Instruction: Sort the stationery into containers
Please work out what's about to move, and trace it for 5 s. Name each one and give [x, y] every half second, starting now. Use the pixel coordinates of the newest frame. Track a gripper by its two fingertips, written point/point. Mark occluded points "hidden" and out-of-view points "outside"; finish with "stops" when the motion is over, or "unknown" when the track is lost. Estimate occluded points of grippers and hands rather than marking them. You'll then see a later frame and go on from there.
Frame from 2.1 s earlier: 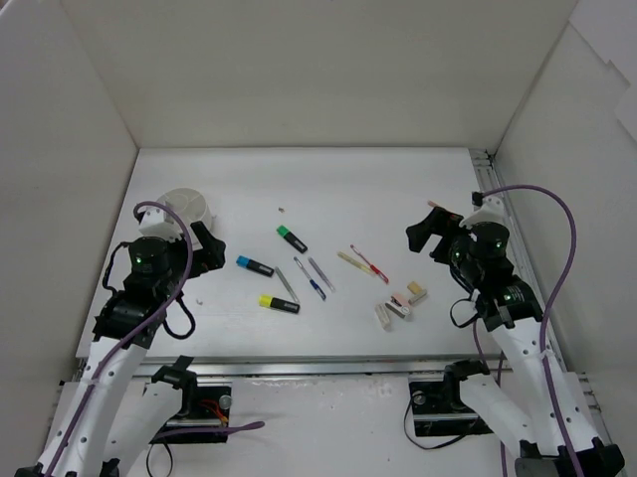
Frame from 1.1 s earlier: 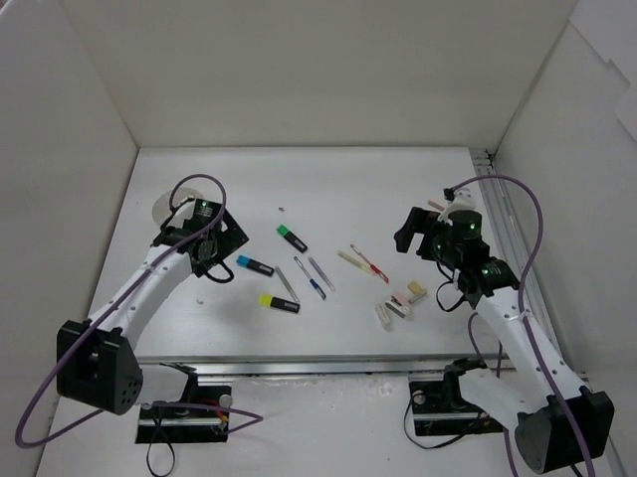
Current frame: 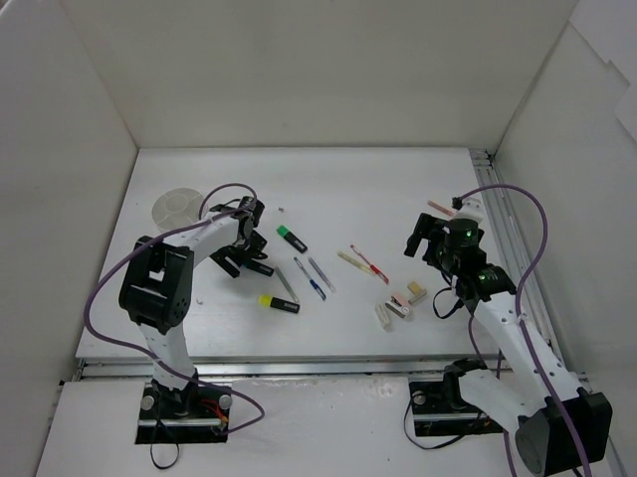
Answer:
robot's left gripper: [239, 274]/[255, 257] [243, 270]/[248, 265] [224, 233]/[230, 229] [159, 202]/[166, 199] [138, 171]/[145, 168] [129, 176]/[134, 172] [140, 185]/[145, 181] [142, 200]/[147, 196] [141, 201]/[145, 197] [143, 212]/[153, 202] [132, 202]/[158, 176]
robot's right gripper: [410, 240]/[443, 249] [413, 242]/[446, 252] [415, 242]/[448, 252] [416, 244]/[449, 254] [416, 248]/[449, 257] [416, 248]/[450, 257] [419, 248]/[453, 257] [419, 249]/[453, 258] [421, 246]/[455, 255] stops

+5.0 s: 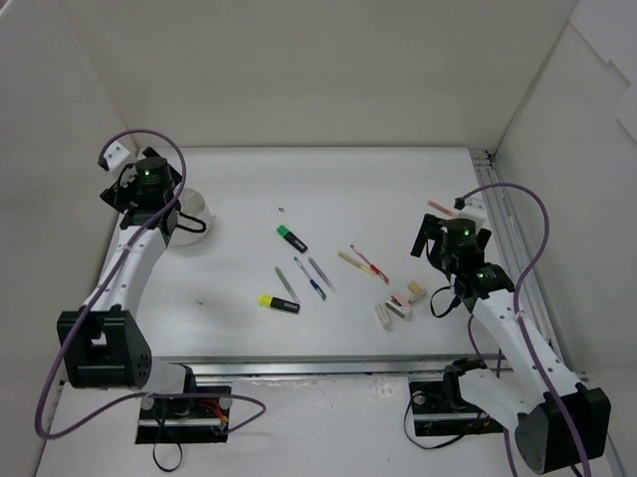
green-capped highlighter: [292, 238] [292, 238] [292, 238] [292, 238] [290, 238] [298, 234] [312, 230] [314, 230] [314, 230] [315, 231] [304, 224]
robot's left gripper: [134, 201]/[160, 174] [234, 248]/[265, 233] [269, 237]/[299, 224] [278, 245]/[302, 232] [283, 242]/[296, 235] [283, 219]/[283, 219] [255, 196]/[267, 192] [307, 209]/[326, 228] [321, 218]/[335, 239] [320, 229]/[325, 235] [305, 215]/[309, 218]
robot's right gripper: [420, 241]/[455, 251] [399, 251]/[432, 257] [394, 256]/[428, 262] [399, 256]/[433, 263] stops

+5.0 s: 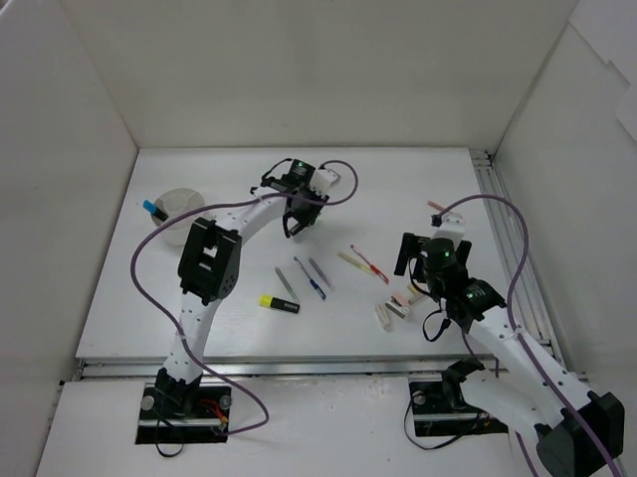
green-capped highlighter: [304, 224] hidden hidden hidden hidden hidden hidden hidden hidden hidden [159, 215]
robot's left gripper: [308, 219]/[312, 222] [178, 179]/[183, 176] [130, 197]/[134, 192] [128, 186]/[131, 181] [137, 195]/[141, 190] [141, 199]/[145, 194] [142, 206]/[145, 201] [148, 211]/[153, 204] [139, 218]/[157, 189] [209, 256]/[234, 230] [265, 314]/[292, 292]

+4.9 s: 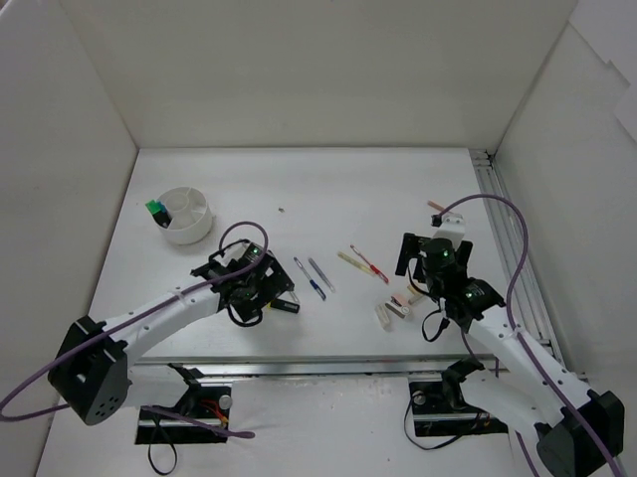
yellow-capped highlighter: [280, 304] [280, 304] [280, 304] [276, 310] [254, 288] hidden hidden hidden hidden hidden hidden
robot's left gripper: [262, 310]/[290, 289] [262, 319]/[285, 294] [263, 316]/[279, 296] [267, 308]/[272, 302] [248, 287]/[253, 282] [146, 236]/[151, 229] [128, 208]/[132, 203] [131, 199]/[135, 194] [137, 206]/[140, 200] [144, 215]/[146, 209] [145, 223]/[155, 203]

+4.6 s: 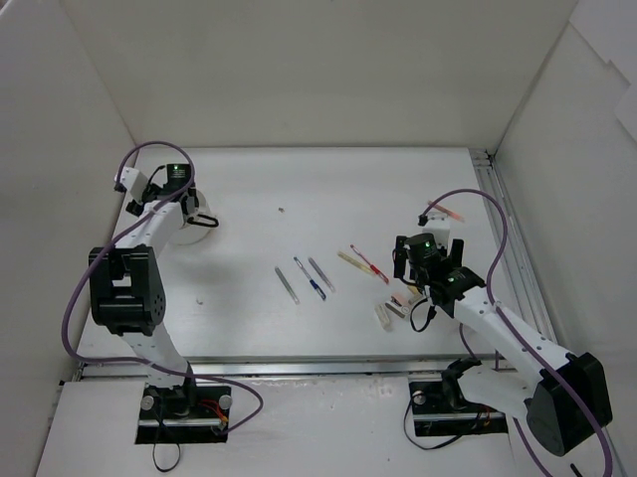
robot's left gripper: [145, 217]/[149, 208] [143, 222]/[155, 198] [138, 209]/[162, 180] [110, 210]/[138, 183] [129, 216]/[155, 195] [143, 215]/[166, 197] [148, 208]/[155, 202] [152, 210]/[153, 210] [125, 195]/[149, 177] [142, 179]/[171, 163] [153, 202]/[182, 188]

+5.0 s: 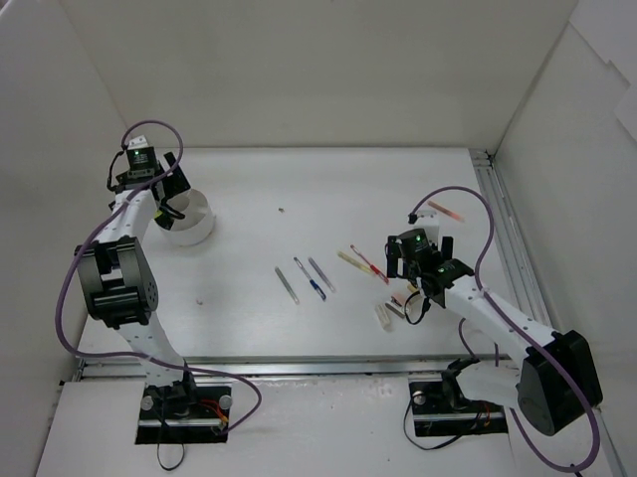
blue-capped highlighter: [165, 212] [181, 216] [195, 219] [199, 207] [200, 203] [200, 204] hidden hidden [200, 205] stops
green-capped highlighter: [163, 215] [182, 214] [198, 212] [197, 202] [197, 198] [197, 198] hidden hidden [197, 199] stops
yellow-capped highlighter: [162, 218] [182, 212] [199, 205] [195, 194] [194, 190] [194, 192] hidden hidden [194, 193] stops
robot's left gripper: [153, 200]/[183, 186] [151, 199]/[180, 183] [142, 195]/[172, 177] [161, 216]/[190, 201] [163, 214]/[190, 200] [163, 213]/[188, 200] [156, 193]/[185, 180] [202, 220]/[238, 214] [197, 243]/[232, 234] [227, 256]/[261, 251] [271, 283]/[300, 282]
robot's right gripper: [397, 264]/[432, 265] [397, 264]/[432, 265] [394, 260]/[429, 262] [398, 258]/[434, 261] [403, 263]/[439, 266] [405, 262]/[441, 265] [404, 262]/[441, 266] [362, 269]/[397, 265] [310, 284]/[341, 271] [316, 285]/[348, 272] [350, 280]/[385, 274]

